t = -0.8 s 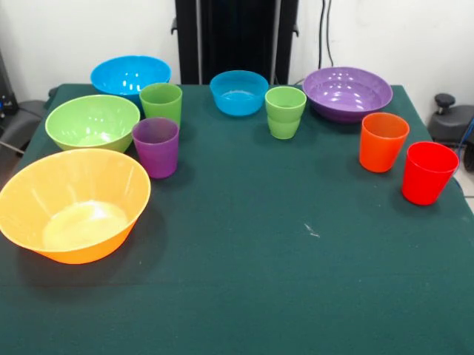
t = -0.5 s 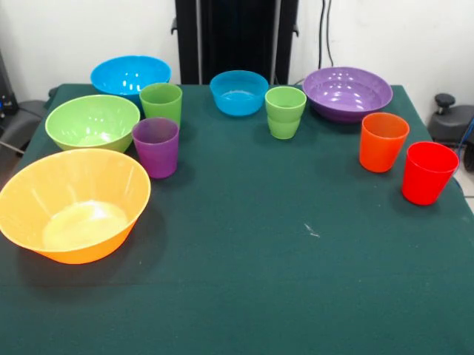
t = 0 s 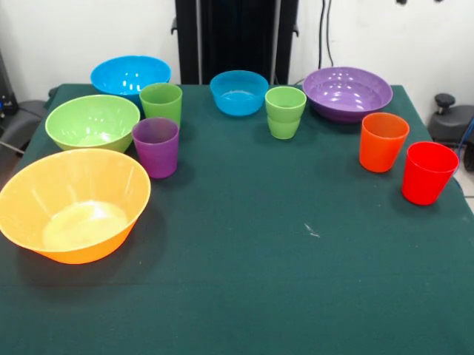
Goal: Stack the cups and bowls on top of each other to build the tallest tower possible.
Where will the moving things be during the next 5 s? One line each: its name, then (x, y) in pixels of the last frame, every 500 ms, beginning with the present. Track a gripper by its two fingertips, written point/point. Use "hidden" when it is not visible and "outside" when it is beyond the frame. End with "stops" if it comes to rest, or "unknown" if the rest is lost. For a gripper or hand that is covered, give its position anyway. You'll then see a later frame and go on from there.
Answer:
gripper: (441, 2)/(413, 4) (390, 89)/(363, 89) (366, 117)/(341, 117) (378, 81)/(353, 82) (391, 45)/(363, 47) (391, 46)/(363, 48) (384, 65)/(357, 67) (381, 71)/(355, 73) (380, 72)/(355, 74) (376, 80)/(350, 81) (363, 109)/(336, 110)

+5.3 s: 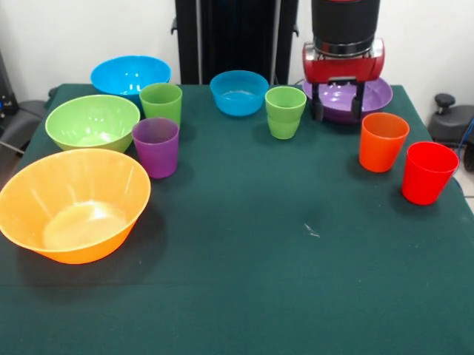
gripper: (355, 121)/(326, 122) (343, 139)/(313, 139) (337, 160)/(305, 160) (337, 181)/(303, 181) (337, 190)/(302, 189) (337, 191)/(302, 191) (337, 192)/(301, 191) (334, 185)/(299, 184) (323, 141)/(291, 141) (326, 100)/(297, 100) (329, 76)/(303, 77)

